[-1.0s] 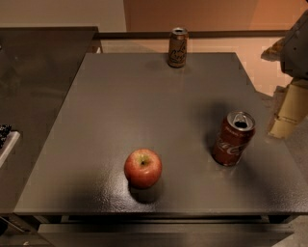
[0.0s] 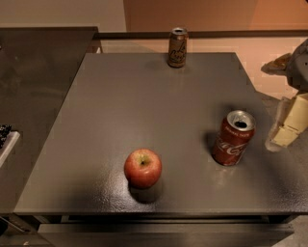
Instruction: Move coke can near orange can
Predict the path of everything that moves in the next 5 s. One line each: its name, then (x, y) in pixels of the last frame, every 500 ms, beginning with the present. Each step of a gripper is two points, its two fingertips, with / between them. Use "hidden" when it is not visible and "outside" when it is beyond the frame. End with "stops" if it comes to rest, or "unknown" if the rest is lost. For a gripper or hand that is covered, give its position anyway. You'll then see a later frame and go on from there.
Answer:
red Coca-Cola can: (233, 138) (233, 138) (233, 138) (233, 138) (233, 137) (233, 137) (229, 125) (224, 107) (214, 87) (203, 72) (196, 62)
robot gripper: (269, 148)/(262, 69) (261, 155)/(252, 77) (254, 163)/(242, 85) (247, 165)/(233, 94) (238, 156)/(228, 103) (230, 148)/(223, 112) (222, 132)/(220, 102) (214, 111)/(217, 83) (202, 88)/(210, 64) (192, 71)/(200, 52) (184, 59)/(192, 44)

